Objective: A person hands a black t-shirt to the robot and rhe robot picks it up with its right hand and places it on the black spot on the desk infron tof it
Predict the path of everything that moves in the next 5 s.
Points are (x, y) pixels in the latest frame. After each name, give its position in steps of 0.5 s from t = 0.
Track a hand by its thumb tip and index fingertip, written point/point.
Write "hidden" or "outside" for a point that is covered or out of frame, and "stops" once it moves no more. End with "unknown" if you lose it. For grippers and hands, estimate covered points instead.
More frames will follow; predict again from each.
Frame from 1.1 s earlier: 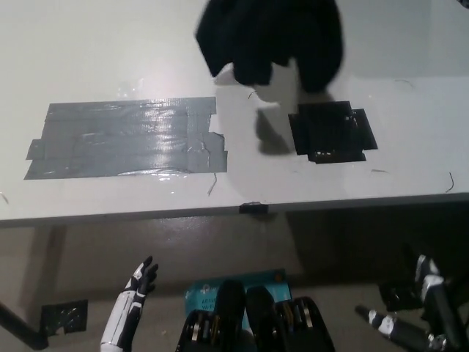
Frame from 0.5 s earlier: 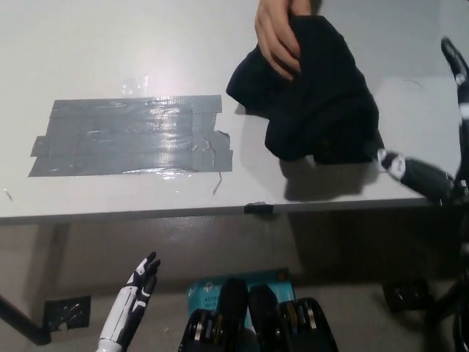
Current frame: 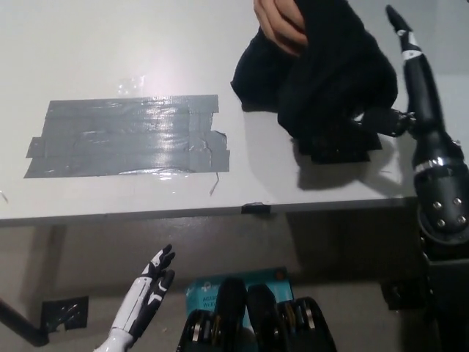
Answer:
black t-shirt: (319, 70) (315, 51) (317, 45) (369, 35) (361, 66) (313, 128) (319, 130) (329, 132) stops
left robot hand: (171, 271)/(170, 245) (174, 261)/(171, 235) (176, 257)/(173, 232) (176, 255)/(173, 228) (180, 254)/(174, 227) (184, 249)/(176, 220) (189, 255)/(177, 225) (192, 252)/(180, 223) (188, 246)/(182, 222) (186, 248)/(182, 223) (186, 269)/(184, 242)
right robot hand: (344, 121)/(388, 7) (331, 70)/(343, 0) (336, 65)/(363, 0) (382, 47)/(420, 0) (362, 77)/(377, 13) (318, 122)/(302, 72) (332, 126)/(320, 97) (383, 129)/(373, 90) (436, 153)/(429, 82) (389, 243)/(405, 139) (343, 303)/(369, 215)
human hand: (311, 4)/(305, 31) (300, 0)/(290, 16) (295, 0)/(284, 0) outside outside outside outside outside outside outside outside

